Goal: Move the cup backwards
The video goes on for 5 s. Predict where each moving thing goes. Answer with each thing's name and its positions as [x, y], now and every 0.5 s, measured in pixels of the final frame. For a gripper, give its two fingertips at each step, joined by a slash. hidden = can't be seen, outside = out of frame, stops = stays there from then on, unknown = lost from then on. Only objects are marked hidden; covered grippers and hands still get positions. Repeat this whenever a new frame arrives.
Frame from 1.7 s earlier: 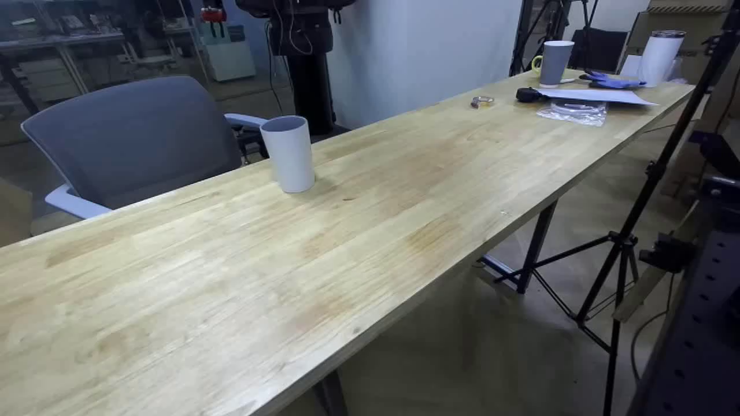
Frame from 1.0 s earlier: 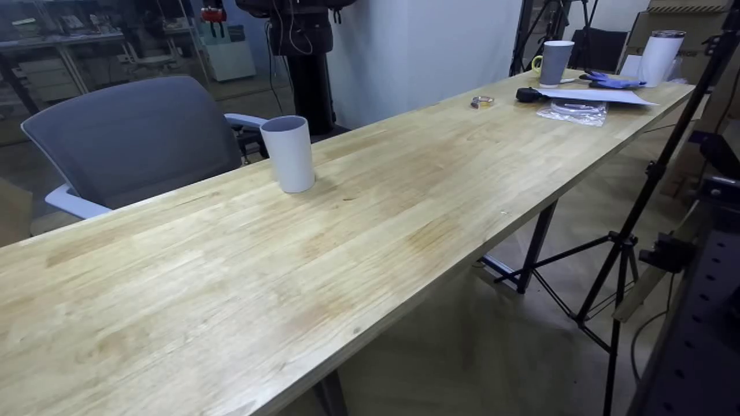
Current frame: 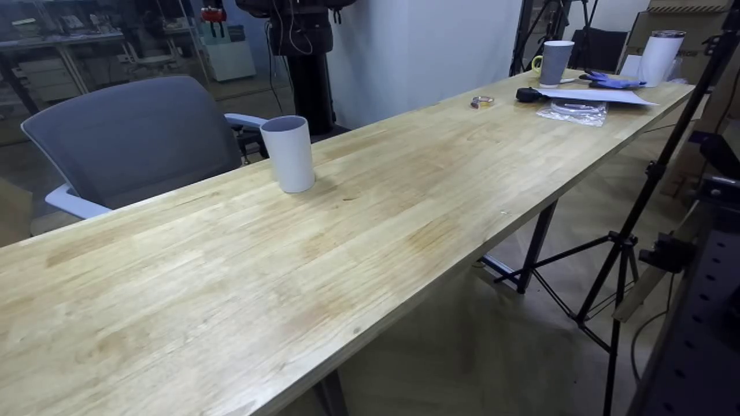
gripper: outside outside outside outside outside [272, 12]/[217, 18] [285, 52]/[237, 62] [289, 79]/[242, 92] [278, 86]/[232, 100] stops

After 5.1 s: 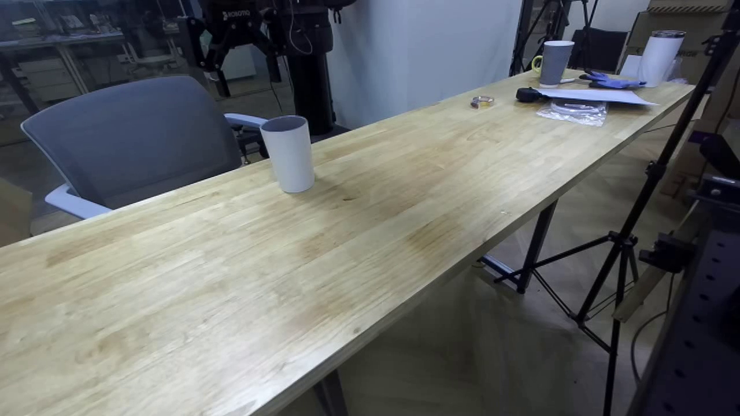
white mug: [289, 154] [289, 154] [289, 154] [289, 154] [292, 154] [298, 156] [299, 155] [301, 150] [295, 142] [282, 140] [275, 150]
gripper: [275, 84]/[228, 97] [287, 113]/[243, 129] [291, 128]/[251, 147] [292, 135]/[253, 155] [288, 150]/[267, 161] [281, 155]/[278, 157] [283, 154]/[279, 155] [284, 146]/[280, 148] [277, 139]/[273, 140] [264, 133]/[259, 134] [255, 149]/[250, 151]

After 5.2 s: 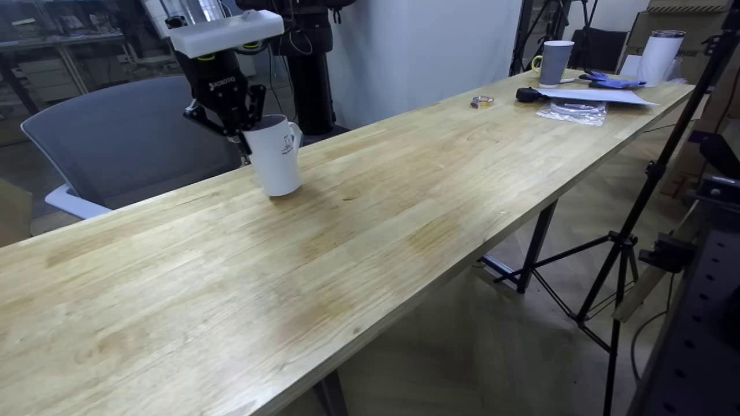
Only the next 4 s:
white mug: [273, 155] [281, 160] [289, 166] [297, 172] [306, 185] [301, 185] stops
gripper: [253, 152]/[249, 154] [254, 143]/[249, 145] [261, 152]/[256, 154] [275, 170]/[271, 172] [284, 184]/[279, 187] [279, 184]/[274, 187] [281, 185]/[276, 188] [279, 186]/[275, 189] [289, 176]/[267, 189]

